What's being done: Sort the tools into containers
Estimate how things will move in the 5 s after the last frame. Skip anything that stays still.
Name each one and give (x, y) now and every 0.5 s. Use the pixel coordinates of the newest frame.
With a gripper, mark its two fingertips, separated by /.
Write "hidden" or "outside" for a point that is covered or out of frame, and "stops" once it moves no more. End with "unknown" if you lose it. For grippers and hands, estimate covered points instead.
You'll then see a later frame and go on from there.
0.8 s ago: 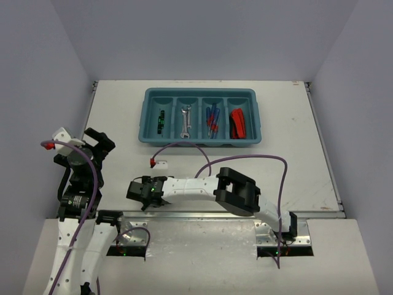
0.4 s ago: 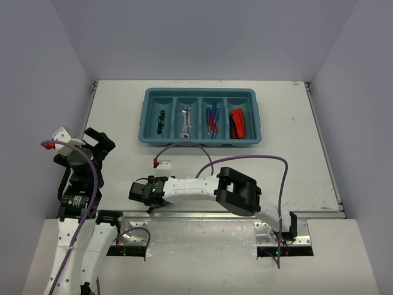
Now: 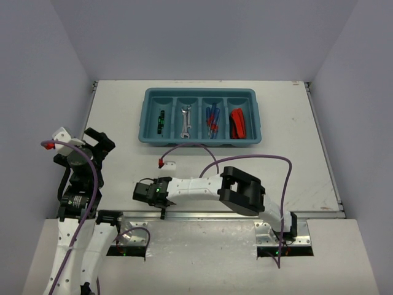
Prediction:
small black-green screwdriver: (165, 202) (175, 199) (173, 173) (161, 127) (159, 122) stops
small black-green screwdriver: hidden (150, 187) (150, 187) (150, 187) (150, 187) (150, 187) (150, 187) (150, 187) (155, 190) (169, 194) (178, 197)
robot's left gripper: (83, 149)/(104, 134) (84, 149)/(105, 135) (85, 149)/(106, 134) (88, 148)/(110, 134) (91, 146)/(113, 134) (78, 152)/(98, 136) (71, 158)/(89, 139) (71, 158)/(90, 139) (73, 156)/(92, 138) stops
robot's right gripper: (166, 195)/(167, 196) (176, 195)/(176, 195) (173, 176)/(174, 176) (162, 109)/(162, 109) (145, 104)/(162, 100) (142, 133)/(165, 131) (140, 171)/(162, 173) (145, 179)/(163, 184) (158, 182)/(161, 183) (169, 185)/(169, 185) (177, 192)/(177, 192)

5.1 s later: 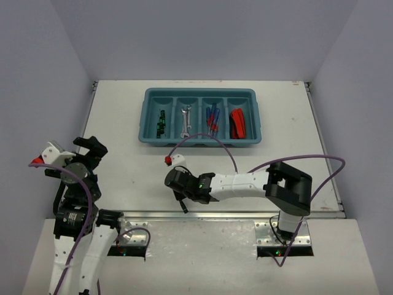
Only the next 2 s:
small black-green screwdriver: (179, 197) (174, 160) (159, 118) (160, 122) (161, 124)
robot's left gripper: (74, 155)/(94, 137) (77, 152)/(98, 136) (81, 149)/(102, 134) (96, 142)/(118, 133) (111, 136)/(134, 133)
robot's right gripper: (176, 190)/(176, 190) (171, 152)/(171, 152) (156, 102)/(156, 102) (166, 106)/(186, 98) (257, 145)/(283, 140)

